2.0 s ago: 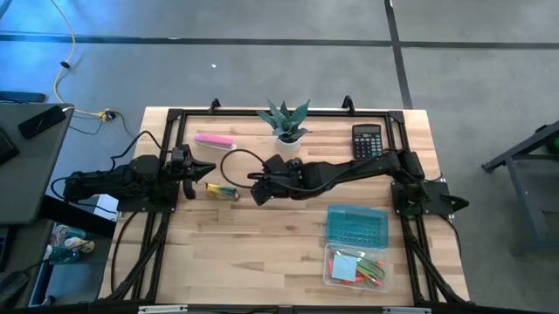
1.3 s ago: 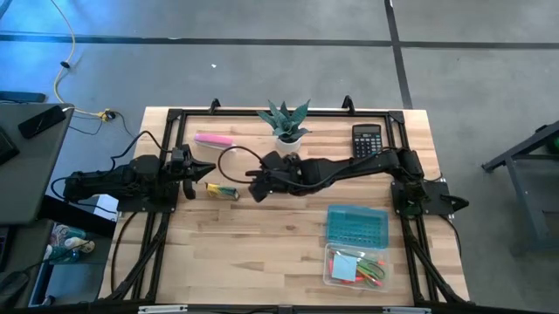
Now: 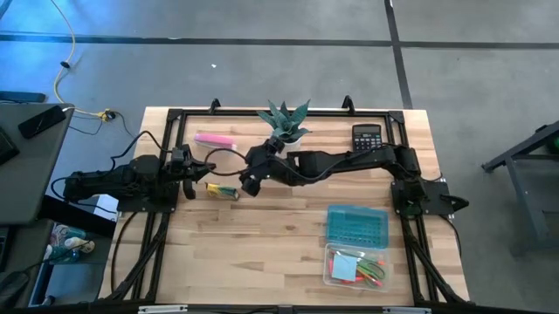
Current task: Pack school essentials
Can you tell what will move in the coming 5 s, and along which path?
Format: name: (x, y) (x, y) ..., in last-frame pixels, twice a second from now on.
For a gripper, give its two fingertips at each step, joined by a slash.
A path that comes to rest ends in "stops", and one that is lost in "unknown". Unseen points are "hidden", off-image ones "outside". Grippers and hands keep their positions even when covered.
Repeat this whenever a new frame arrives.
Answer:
yellow and green crayon box: (222, 192) (222, 192) (222, 192) (222, 192) (222, 192) (222, 193) (222, 194) (219, 203) (219, 204) (224, 202) (232, 200)
robot's right gripper: (240, 171)/(253, 150) (233, 187)/(240, 163) (226, 198)/(233, 176) (226, 200)/(233, 182) (230, 194)/(233, 187) (231, 193)/(233, 189) (228, 202)/(231, 199) (225, 212)/(228, 209) (223, 216)/(226, 213) (233, 209)/(236, 206) (238, 207)/(241, 203)

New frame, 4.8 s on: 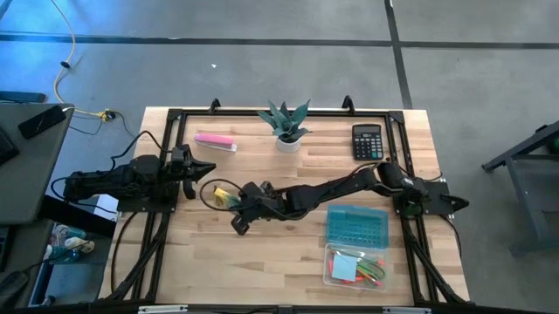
yellow and green crayon box: (227, 201) (238, 200) (245, 194) (258, 193) (274, 193) (295, 196) (316, 216) (338, 236) (350, 251) (349, 259) (348, 268)
robot's right gripper: (236, 207)/(239, 203) (246, 207)/(249, 204) (253, 201)/(256, 196) (266, 200)/(269, 195) (281, 202)/(284, 197) (304, 201)/(306, 198) (331, 217)/(332, 213) (356, 240)/(357, 236) (362, 258)/(363, 254) (358, 272)/(360, 268) (357, 272)/(361, 266)

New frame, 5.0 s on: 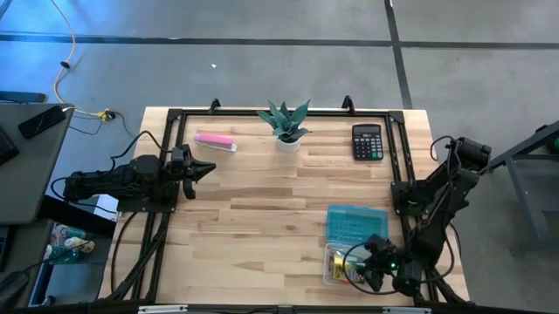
yellow and green crayon box: (348, 268) (348, 267) (348, 267) (347, 267) (347, 267) (347, 267) (347, 267) (347, 267) (347, 267) (338, 261) (326, 254)
clear pencil case with blue lid: (356, 247) (356, 247) (356, 247) (356, 247) (356, 247) (356, 247) (356, 247) (356, 247) (356, 247) (346, 240) (334, 231)
robot's right gripper: (357, 272)/(361, 266) (356, 270)/(362, 260) (358, 258)/(366, 249) (347, 243)/(357, 235) (332, 234)/(341, 225) (326, 226)/(335, 216) (321, 221)/(332, 213) (322, 228)/(335, 223) (325, 228)/(330, 226) (321, 227)/(321, 227) (305, 217)/(306, 217)

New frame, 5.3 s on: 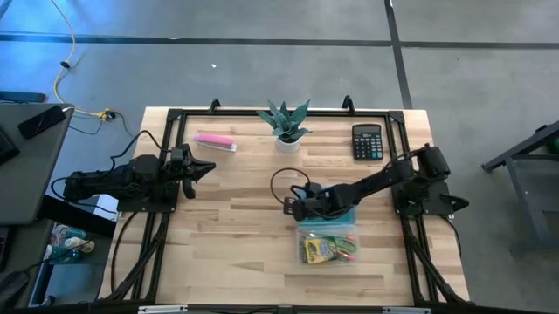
yellow and green crayon box: (320, 250) (306, 248) (293, 246) stops
clear pencil case with blue lid: (327, 226) (313, 224) (300, 222) stops
robot's left gripper: (216, 165)/(216, 166) (215, 163)/(215, 163) (215, 163)/(215, 164) (215, 169)/(215, 170) (215, 172)/(215, 174) (216, 166)/(215, 174) (216, 166)/(215, 174) (220, 165)/(218, 174) (232, 162)/(232, 172) (242, 172)/(241, 183) (249, 187)/(248, 200)
robot's right gripper: (296, 211)/(296, 211) (276, 208)/(276, 208) (266, 208)/(271, 209) (263, 206)/(271, 207) (264, 199)/(271, 199) (270, 191)/(278, 191) (292, 180)/(301, 180) (319, 169)/(328, 168) (335, 155)/(345, 153) (337, 152)/(345, 148) (337, 153)/(346, 147)

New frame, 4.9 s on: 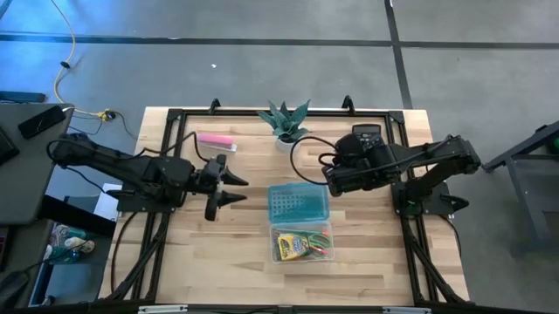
robot's left gripper: (248, 184)/(247, 196) (253, 199)/(252, 211) (255, 206)/(255, 218) (254, 210)/(254, 219) (257, 207)/(256, 217) (253, 210)/(253, 219) (256, 229)/(256, 237) (257, 243)/(258, 251) (260, 244)/(262, 251) (262, 249)/(265, 255) (259, 260)/(261, 265)
robot's right gripper: (337, 152)/(346, 147) (346, 163)/(354, 158) (347, 173)/(355, 169) (341, 184)/(348, 180) (338, 189)/(345, 185) (338, 186)/(345, 182) (338, 184)/(344, 181) (337, 177)/(343, 174) (329, 172)/(335, 169) (324, 179)/(330, 176) (325, 177)/(330, 175)

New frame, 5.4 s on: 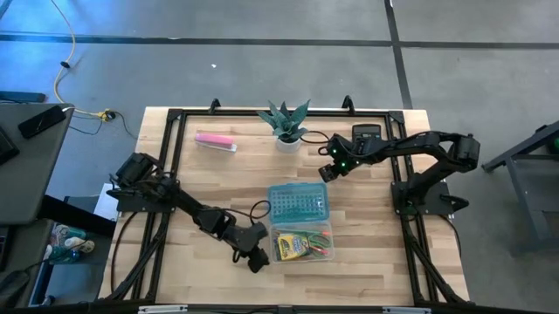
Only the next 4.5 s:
clear pencil case with blue lid: (300, 222) (301, 222) (302, 222) (302, 221) (302, 221) (302, 221) (303, 222) (304, 226) (306, 230) (308, 235)
robot's left gripper: (266, 259)/(269, 265) (270, 273)/(273, 279) (278, 264)/(282, 269) (278, 261)/(282, 266) (278, 260)/(283, 265) (278, 260)/(283, 265) (279, 258)/(284, 263) stops
robot's right gripper: (325, 176)/(331, 174) (323, 175)/(329, 173) (322, 176)/(328, 174) (325, 183)/(330, 180) (324, 186)/(328, 183) (325, 183)/(329, 179) (325, 185)/(328, 181) (327, 198)/(330, 194) (326, 213)/(329, 209) (328, 221)/(331, 217)

